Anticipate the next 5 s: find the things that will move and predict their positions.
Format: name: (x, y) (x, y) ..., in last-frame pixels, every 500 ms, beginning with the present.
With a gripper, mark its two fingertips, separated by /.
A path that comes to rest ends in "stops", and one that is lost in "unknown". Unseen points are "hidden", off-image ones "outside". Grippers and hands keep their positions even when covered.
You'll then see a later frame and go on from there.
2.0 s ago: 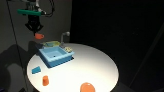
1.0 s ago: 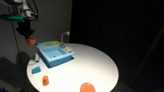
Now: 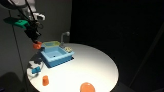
orange cup with handle: (37, 45) (42, 49) (48, 53) (53, 56) (56, 56) (58, 56) (58, 56) (62, 56) (71, 57) (80, 59) (86, 62)
gripper: (35, 44)/(35, 44) (39, 50)/(38, 50) (46, 54)/(46, 54) (51, 55)/(50, 54) (55, 55)/(55, 55) (56, 55)/(55, 55) (55, 55)/(55, 55) (60, 54)/(59, 54) (69, 55)/(68, 55) (77, 57)/(77, 57) (84, 60)/(83, 59)

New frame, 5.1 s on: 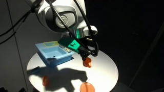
orange cup with handle: (87, 62) (87, 66) (87, 70) (85, 76) (84, 80) (85, 81) (87, 82) (89, 83) (91, 86) (91, 87) (89, 86)
gripper: (84, 60)/(84, 60) (85, 64)/(84, 64) (84, 67)/(83, 67) (83, 73)/(82, 72) (81, 77)/(81, 76) (83, 76)/(83, 76) (86, 77)/(85, 76) (87, 79)/(86, 78) (88, 81)/(87, 81) (89, 83)/(88, 82) (87, 82)/(86, 81)

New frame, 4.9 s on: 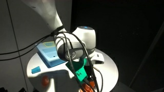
gripper: (87, 82)/(87, 82) (86, 82)/(85, 81) (86, 82)/(85, 82) (88, 85)/(83, 79) (89, 84)/(81, 75) (87, 78)/(78, 70) (81, 73)/(73, 66) (70, 66)/(63, 59) (61, 63)/(55, 56) (62, 53)/(53, 50) (63, 48)/(54, 46)

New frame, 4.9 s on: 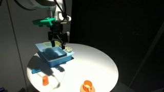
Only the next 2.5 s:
gripper: (63, 49)/(54, 47) (61, 46)/(53, 43) (57, 46)/(51, 43) (53, 45)/(49, 41) stops

